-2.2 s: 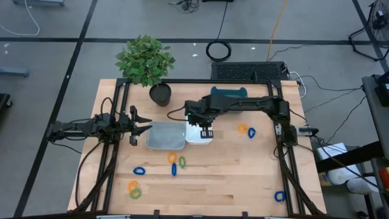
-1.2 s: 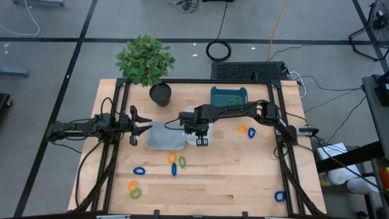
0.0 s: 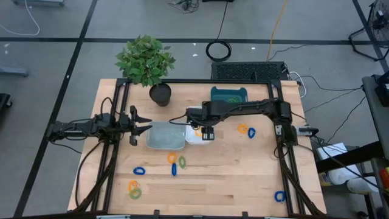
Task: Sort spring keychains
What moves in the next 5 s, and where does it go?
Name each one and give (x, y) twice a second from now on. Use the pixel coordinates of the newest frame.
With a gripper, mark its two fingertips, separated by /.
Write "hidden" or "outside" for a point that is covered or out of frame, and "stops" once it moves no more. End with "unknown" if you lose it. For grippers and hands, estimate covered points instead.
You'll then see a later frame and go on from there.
robot's right gripper: (206, 127)/(206, 118) (221, 123)/(222, 114) (232, 127)/(237, 120) (236, 129)/(242, 124) (237, 133)/(242, 128) (238, 133)/(239, 132) (240, 131)/(241, 131) (247, 128)/(247, 128) (247, 130)/(247, 130) (235, 128)/(235, 128) (219, 122)/(219, 122)

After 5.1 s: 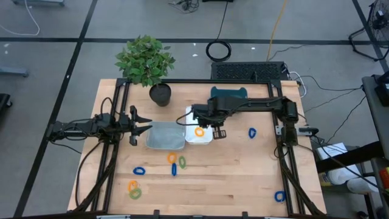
robot's right gripper: (216, 122)/(216, 122) (203, 120)/(203, 120) (200, 124)/(200, 124) (199, 128)/(199, 127) (199, 130)/(197, 124) (198, 128)/(197, 120) (212, 131)/(213, 122) (223, 151)/(226, 142) (237, 169)/(243, 163) (244, 187)/(252, 183) (254, 194)/(260, 192)

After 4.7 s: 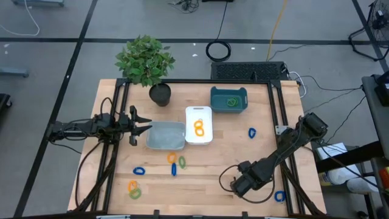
blue spring keychain: (280, 196) (280, 196) (280, 196) (280, 196) (278, 198) hidden hidden hidden hidden (188, 160) (179, 157)
robot's right gripper: (246, 189)/(254, 186) (261, 196)/(266, 194) (272, 197)/(278, 196) (274, 195)/(279, 194) (276, 197)/(276, 197) (267, 188)/(267, 188) (245, 166)/(245, 166) (227, 152)/(227, 152) (220, 160)/(220, 160) (198, 171)/(198, 171) (178, 160)/(178, 160)

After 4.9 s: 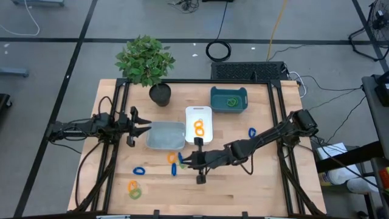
blue spring keychain: (181, 158) (174, 155) (169, 151) (168, 145) (167, 146) (168, 146) (166, 144) (157, 128) (156, 130) hidden hidden
robot's left gripper: (152, 123)/(151, 128) (150, 128)/(147, 136) (152, 127)/(146, 138) (167, 137)/(160, 148) (175, 141)/(168, 151) (171, 145)/(169, 148) (169, 146)/(168, 147) (160, 126)/(160, 127) (158, 131)/(158, 132) (160, 134)/(159, 134) (162, 138)/(162, 138)
robot's right gripper: (181, 161)/(181, 161) (173, 160)/(173, 160) (171, 156)/(171, 156) (169, 148)/(169, 148) (169, 150)/(169, 150) (169, 149)/(169, 149) (172, 153)/(171, 147) (189, 151)/(189, 138) (199, 148)/(199, 135) stops

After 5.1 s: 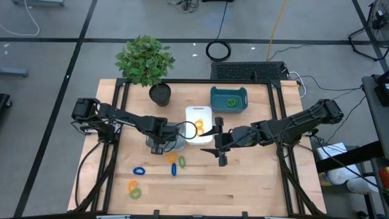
robot's left gripper: (162, 138)/(162, 138) (163, 132)/(162, 139) (163, 129)/(162, 140) (172, 126)/(170, 138) (161, 119)/(159, 132) (155, 120)/(154, 132) (155, 123)/(154, 134) (155, 123)/(153, 135) (155, 126)/(153, 137) (154, 129)/(152, 140) (154, 129)/(152, 140)
robot's right gripper: (200, 149)/(199, 137) (200, 149)/(199, 137) (201, 149)/(200, 137) (207, 148)/(207, 136) (214, 147)/(214, 136) (225, 145)/(225, 135) (232, 133)/(235, 127) (248, 127)/(252, 123) (249, 133)/(253, 129) (248, 134)/(252, 130) (246, 138)/(251, 135)

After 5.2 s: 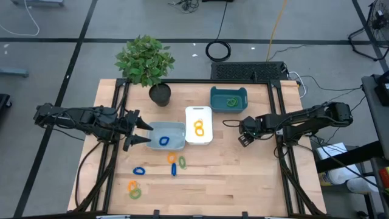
blue spring keychain: hidden hidden hidden hidden hidden (194, 135) (188, 140) (184, 142) (176, 142) (171, 142) (170, 143)
robot's left gripper: (154, 129)/(152, 140) (154, 131)/(151, 141) (154, 129)/(151, 140) (154, 129)/(152, 140) (155, 126)/(153, 137) (156, 124)/(153, 136) (162, 123)/(159, 136) (168, 125)/(164, 139) (176, 132)/(171, 146) (175, 138)/(171, 148) (173, 143)/(172, 144)
robot's right gripper: (247, 138)/(251, 135) (248, 135)/(248, 135) (230, 125)/(230, 125) (213, 122)/(213, 122) (203, 126)/(203, 126) (195, 141)/(195, 141) (187, 146)/(187, 146) (188, 146)/(188, 146) (174, 146)/(174, 146) stops

